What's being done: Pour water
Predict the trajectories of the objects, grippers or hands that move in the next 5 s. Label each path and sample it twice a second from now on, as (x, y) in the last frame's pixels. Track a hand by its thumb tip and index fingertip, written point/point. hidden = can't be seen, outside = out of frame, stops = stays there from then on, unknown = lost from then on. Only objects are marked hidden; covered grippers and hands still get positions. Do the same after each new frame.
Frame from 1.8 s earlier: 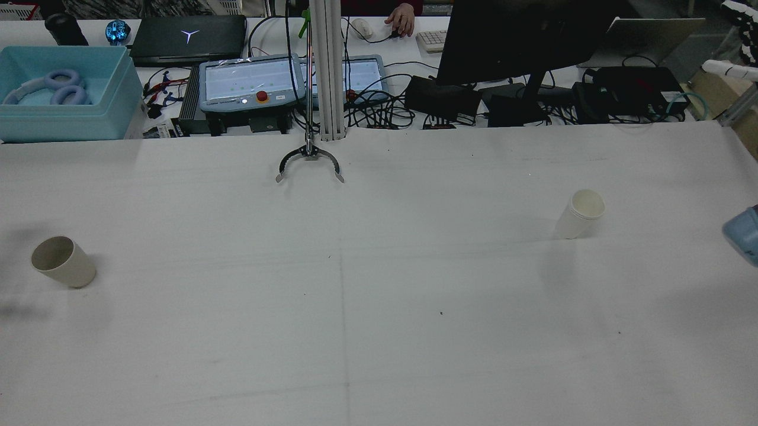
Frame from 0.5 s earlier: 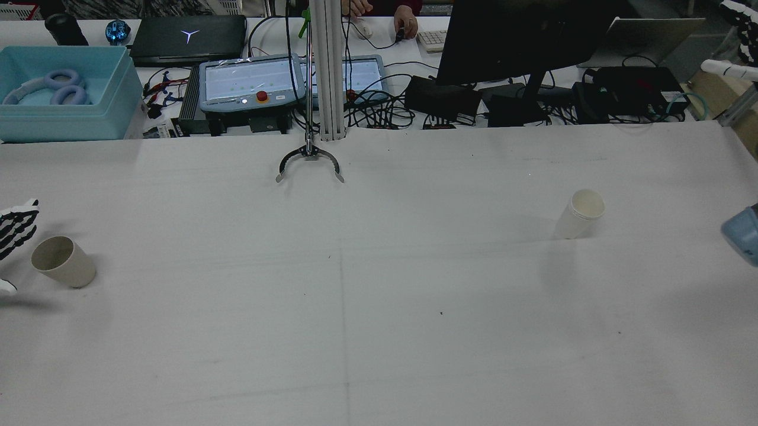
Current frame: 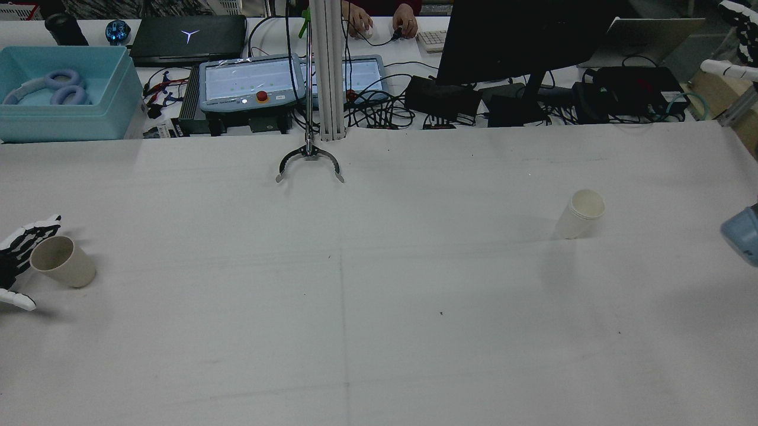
left robot hand: (34, 306)/(59, 217) (50, 299)/(74, 211) (55, 298)/(79, 211) (56, 297)/(81, 213) (56, 297)/(82, 216) (62, 296)/(84, 211) (70, 299)/(91, 214) (78, 300)/(94, 223) (84, 279)/(81, 238) (77, 274)/(71, 237) (72, 274)/(66, 237)

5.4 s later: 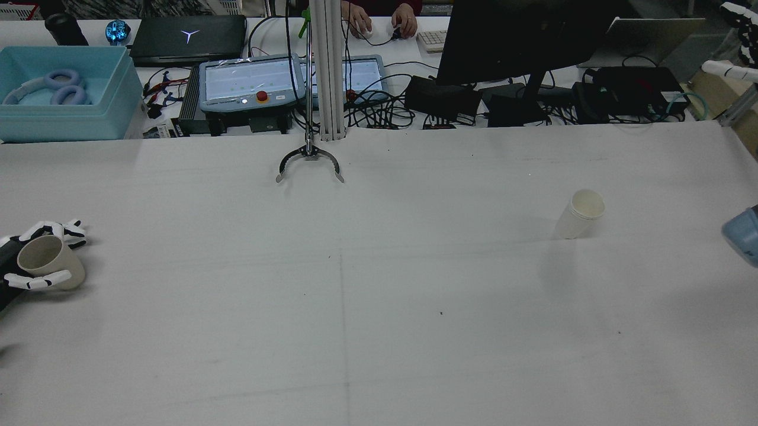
beige paper cup: (51, 263) (50, 253) (59, 238) (61, 232) stops
left robot hand: (69, 275)/(63, 238) (71, 262)/(63, 229) (82, 249)/(73, 215) (84, 241)/(76, 208) stops
right robot hand: (703, 65)/(725, 2) (703, 65)/(724, 2) (691, 80)/(708, 19) (670, 127)/(678, 68) (643, 169)/(640, 114) (624, 191)/(621, 129) (614, 186)/(604, 134) (601, 197)/(588, 143) (594, 210)/(582, 156) (589, 221)/(578, 169) (582, 226)/(573, 176)
human hand on the left: (371, 22)/(365, 35) (371, 22)/(367, 37) (370, 22)/(366, 37) (370, 22)/(366, 37) (371, 22)/(366, 37) (370, 22)/(366, 37) (370, 22)/(366, 37) (370, 22)/(366, 37) (370, 18)/(364, 30) (370, 11)/(362, 21) (371, 7)/(360, 15)
human hand on the right: (393, 25)/(397, 34) outside outside (439, 8)/(447, 16) (435, 15)/(445, 26) (434, 18)/(441, 30) (434, 18)/(441, 30) (434, 18)/(441, 30) (421, 16)/(428, 27) (405, 13)/(412, 23) (394, 17)/(400, 26)

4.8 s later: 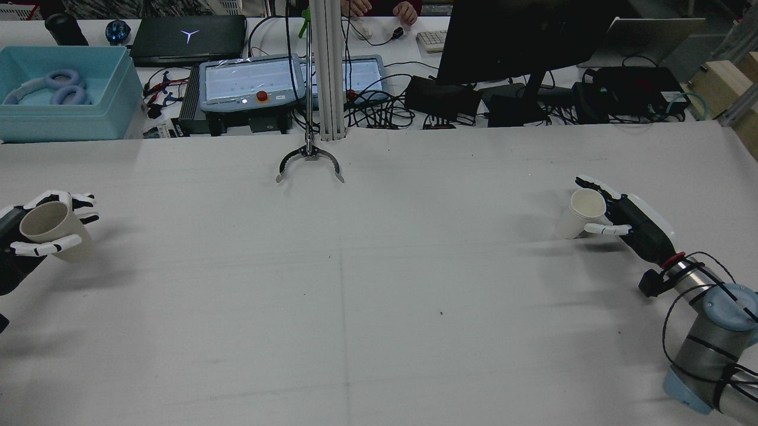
beige paper cup: (56, 231) (56, 232) (56, 232) (55, 231) (46, 234) (45, 234) (61, 232) (172, 237) (257, 231) (306, 211) (346, 194)
white paper cup: (580, 213) (580, 213) (579, 213) (581, 217) (590, 210) (608, 161) (602, 93) (566, 65) (525, 64) (483, 85) (451, 102)
left robot hand: (80, 239)/(72, 207) (79, 240)/(71, 208) (79, 240)/(71, 208) (78, 239)/(70, 207) (70, 244)/(60, 212) (68, 244)/(59, 212) (83, 241)/(76, 209) (193, 246)/(185, 212) (278, 240)/(269, 204) (329, 222)/(318, 183) (371, 206)/(358, 165)
right robot hand: (585, 227)/(576, 178) (577, 225)/(568, 175) (568, 228)/(560, 193) (564, 226)/(564, 202) (571, 214)/(573, 189) (590, 159)/(593, 135) (592, 95)/(587, 64) (550, 67)/(553, 34) (502, 71)/(512, 33) (454, 105)/(468, 57) (417, 133)/(434, 76)

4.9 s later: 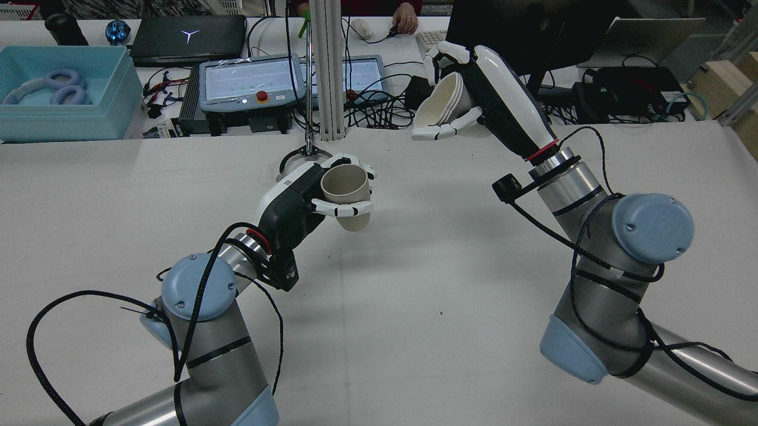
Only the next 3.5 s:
beige paper cup: (347, 194) (341, 192) (335, 190) (328, 188) (229, 182) (153, 201) (77, 219) (17, 233)
white paper cup: (447, 103) (475, 98) (503, 92) (532, 87) (609, 101) (640, 131) (671, 161) (696, 185)
left robot hand: (372, 206)/(359, 166) (365, 204)/(353, 164) (359, 201)/(346, 162) (352, 199)/(340, 160) (250, 190)/(240, 155) (173, 209)/(162, 174) (95, 228)/(85, 192) (33, 244)/(23, 207)
right robot hand: (413, 134)/(430, 77) (440, 127)/(458, 73) (466, 121)/(487, 69) (493, 114)/(515, 65) (574, 103)/(596, 70) (609, 130)/(627, 102) (643, 157)/(658, 134) (672, 179)/(683, 160)

